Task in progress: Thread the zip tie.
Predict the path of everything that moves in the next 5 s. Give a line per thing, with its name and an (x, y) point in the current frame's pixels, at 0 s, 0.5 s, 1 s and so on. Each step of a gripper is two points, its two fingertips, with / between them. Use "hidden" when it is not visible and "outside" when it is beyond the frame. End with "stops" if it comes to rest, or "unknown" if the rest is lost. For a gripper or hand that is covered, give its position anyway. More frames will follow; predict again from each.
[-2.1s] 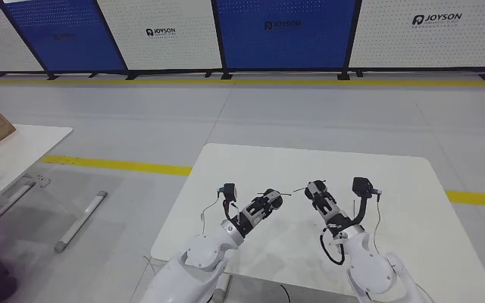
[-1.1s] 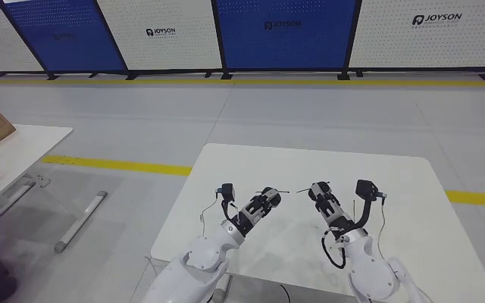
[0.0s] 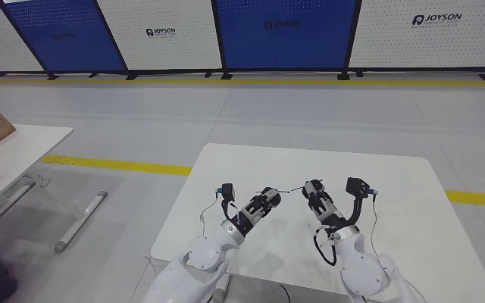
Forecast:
black zip tie: (307, 186) (305, 186) (304, 187) (307, 186) (303, 187) (300, 188) (301, 187) (301, 187) (299, 188) stops
robot's right gripper: (306, 182)/(306, 182) (303, 183)/(304, 183) (303, 184)/(304, 184) (307, 183)/(307, 183) (303, 184)/(303, 184) (299, 185)/(299, 185) (299, 185)/(299, 185) (298, 183)/(304, 187) (295, 188)/(297, 189) (289, 191)/(289, 191) (293, 188)/(294, 188)

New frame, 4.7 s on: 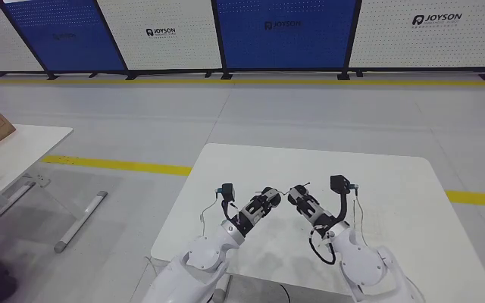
robot's right gripper: (290, 189)/(290, 189) (295, 188)/(295, 188) (295, 189)/(295, 189) (294, 190)/(294, 190) (294, 190)/(294, 190) (291, 192)/(291, 192) (287, 190)/(298, 193) (291, 187)/(304, 191) (294, 188)/(295, 189) (294, 189)/(294, 189) (298, 187)/(298, 187)

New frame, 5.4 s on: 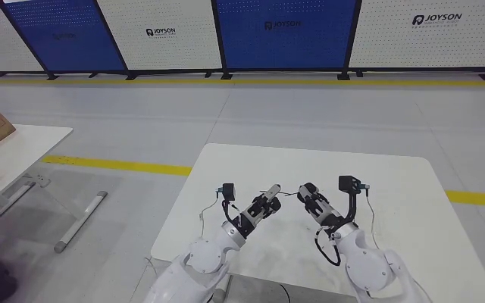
black zip tie: (296, 192) (296, 192) (294, 185) (295, 183) (295, 182) (298, 184) (302, 186) (305, 189) (305, 191) (298, 192) (289, 190)
robot's left gripper: (276, 198)/(279, 184) (280, 188)/(280, 188) (276, 183)/(276, 183) (275, 179)/(275, 179) (278, 180)/(278, 180) (279, 181)/(279, 181) (283, 185)/(283, 185) stops
robot's right gripper: (300, 187)/(300, 187) (300, 187)/(300, 187) (297, 186)/(308, 189) (304, 190)/(330, 198) (293, 197)/(325, 197) (289, 196)/(311, 195) (289, 195)/(301, 194) (289, 196)/(296, 194) (289, 195)/(296, 193) (292, 195)/(293, 195) (293, 198)/(293, 198)

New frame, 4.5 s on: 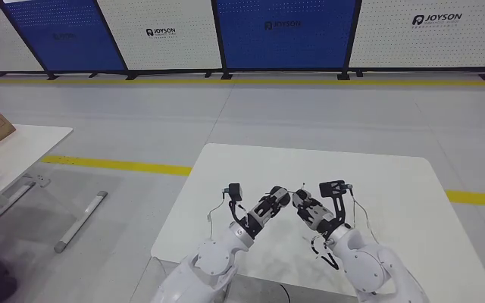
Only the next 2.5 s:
black zip tie: (280, 192) (274, 188) (268, 185) (262, 181) (245, 177) (236, 175)
black zip tie: (298, 192) (289, 190) (280, 188) (271, 186) (252, 181) (243, 176)
robot's left gripper: (287, 187)/(287, 187) (286, 186)/(286, 186) (285, 186)/(285, 185) (264, 176)/(264, 176) (242, 171)/(242, 171) (236, 170)/(236, 170)
robot's right gripper: (292, 195)/(293, 195) (293, 198)/(293, 198) (294, 198)/(294, 198) (331, 173)/(341, 181) (387, 173)/(378, 189) (408, 171)/(394, 191)

